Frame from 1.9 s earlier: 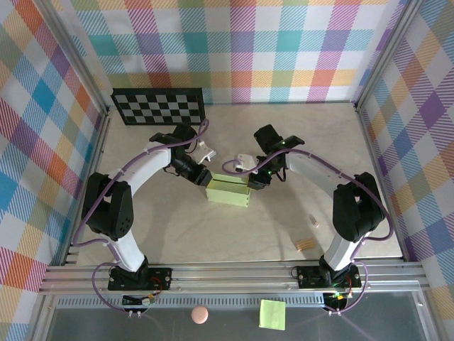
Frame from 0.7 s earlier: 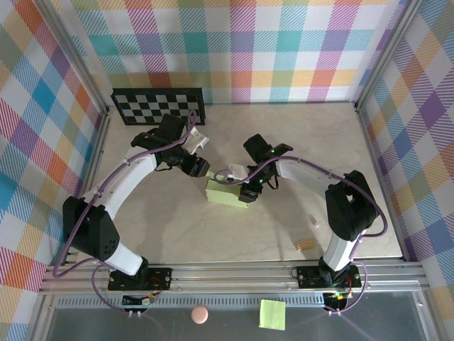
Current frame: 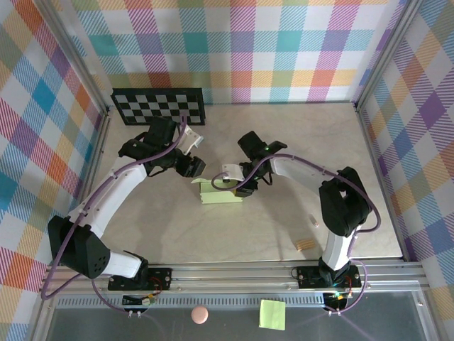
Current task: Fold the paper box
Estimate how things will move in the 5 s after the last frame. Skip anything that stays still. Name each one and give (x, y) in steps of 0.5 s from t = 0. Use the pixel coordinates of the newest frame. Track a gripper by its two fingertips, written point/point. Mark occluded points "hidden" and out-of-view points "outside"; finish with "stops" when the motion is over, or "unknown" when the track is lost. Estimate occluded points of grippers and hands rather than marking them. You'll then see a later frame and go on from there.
robot's left gripper: (191, 158)/(203, 167) (206, 166)/(214, 182) (220, 174)/(223, 193) (221, 185)/(222, 198) (220, 186)/(221, 195) (220, 186)/(221, 195) (219, 186)/(220, 195) (219, 185)/(220, 194) (219, 185)/(221, 194) (220, 181)/(222, 190) (221, 179)/(223, 188)
robot's right gripper: (236, 194)/(235, 184) (240, 193)/(239, 174) (251, 178)/(263, 155) (255, 163)/(275, 147) (253, 166)/(268, 152) (245, 179)/(251, 170) (242, 177)/(245, 172) (242, 176)/(243, 173) (242, 176)/(243, 174) (243, 172)/(243, 172) (242, 170)/(243, 170)

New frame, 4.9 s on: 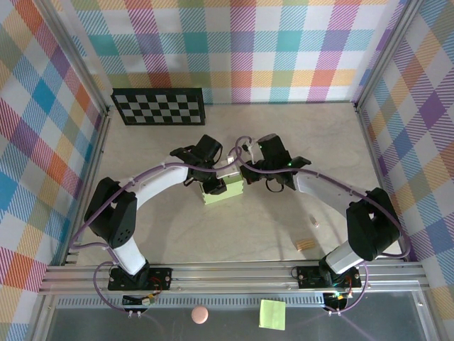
robot's left gripper: (221, 179)/(223, 188) (220, 178)/(223, 187) (220, 174)/(224, 186) (214, 169)/(221, 181) (203, 170)/(214, 179) (202, 175)/(208, 179) (203, 176)/(207, 178) (207, 174)/(209, 174) (209, 172)/(212, 172) (202, 171)/(212, 174) (214, 170)/(221, 185)

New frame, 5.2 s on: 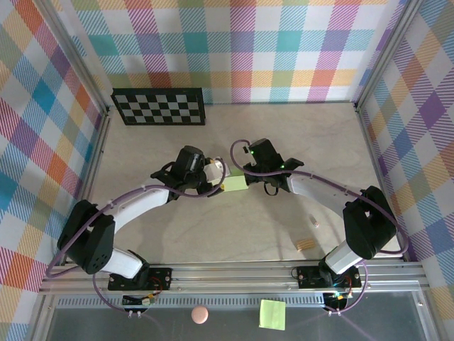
robot's left gripper: (215, 167)/(221, 185) (216, 169)/(219, 181) (216, 170)/(219, 179) (217, 170)/(220, 179) (218, 169)/(221, 179) (216, 165)/(223, 180) (208, 159)/(215, 163) (215, 179)/(216, 179) (211, 180)/(212, 180) (212, 169)/(212, 169) (211, 170)/(211, 170)
robot's right gripper: (249, 170)/(250, 170) (249, 170)/(250, 170) (248, 173)/(253, 171) (244, 160)/(246, 160) (248, 168)/(249, 168) stops

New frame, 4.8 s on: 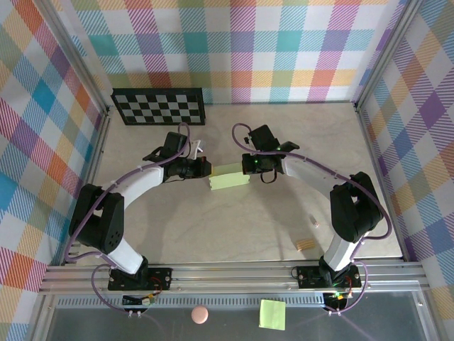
light green paper box: (230, 176) (233, 175) (234, 175) (235, 174) (235, 162) (235, 159) (235, 169) (236, 174) (235, 174) (219, 168) (178, 162)
robot's left gripper: (211, 171)/(211, 170) (202, 163)/(211, 161) (206, 167)/(216, 162) (214, 171)/(223, 167) (216, 156)/(226, 153) (215, 155)/(226, 154) (214, 175)/(225, 173) (209, 175)/(220, 173) (214, 172)/(222, 171) (204, 170)/(211, 169) (158, 164)/(165, 160)
robot's right gripper: (247, 167)/(248, 167) (247, 165)/(254, 165) (249, 166)/(261, 166) (248, 168)/(258, 168) (246, 160)/(258, 161) (242, 158)/(255, 156) (241, 179)/(255, 178) (250, 178)/(263, 179) (249, 173)/(258, 175) (238, 165)/(244, 167) (189, 158)/(195, 159)

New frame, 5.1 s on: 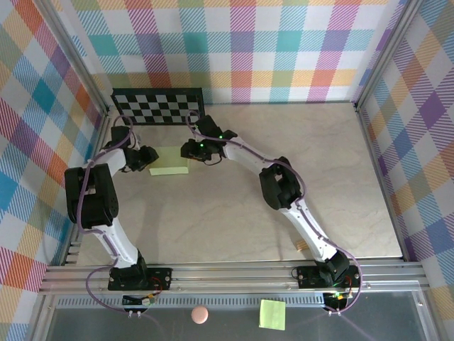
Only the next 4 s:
light green paper box: (169, 161) (157, 148) stops
robot's left gripper: (151, 162)/(157, 158) (140, 148)/(146, 143) (139, 147)/(145, 142) (134, 147)/(145, 139) (138, 159)/(158, 149) (145, 169)/(168, 166) (150, 169)/(174, 170) (147, 167)/(170, 167) (147, 166)/(170, 166)
robot's right gripper: (182, 157)/(188, 158) (169, 146)/(176, 147) (165, 143)/(176, 145) (167, 149)/(184, 148) (211, 151)/(232, 145) (283, 164)/(306, 160) (301, 168)/(324, 167) (299, 164)/(322, 163) (299, 164)/(322, 162)

